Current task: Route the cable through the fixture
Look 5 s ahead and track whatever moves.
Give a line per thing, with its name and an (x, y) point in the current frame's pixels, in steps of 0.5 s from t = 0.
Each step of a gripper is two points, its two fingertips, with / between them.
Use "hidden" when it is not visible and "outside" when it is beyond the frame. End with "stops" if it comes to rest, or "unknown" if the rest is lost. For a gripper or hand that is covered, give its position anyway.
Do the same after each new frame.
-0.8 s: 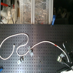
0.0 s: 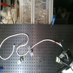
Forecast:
white cable with red mark: (28, 47) (28, 46) (28, 45) (28, 45) (28, 44) (28, 44) (28, 44) (27, 44) (27, 44) stops
robot's right gripper: (67, 59)/(67, 58) (67, 57)/(67, 56) (66, 55)/(67, 54) (66, 51)/(66, 51) (66, 52)/(66, 52) (63, 51)/(63, 51) (62, 51)/(63, 51) (61, 51)/(62, 50) (60, 50)/(60, 50) (60, 48)/(61, 48) (60, 48)/(61, 47)

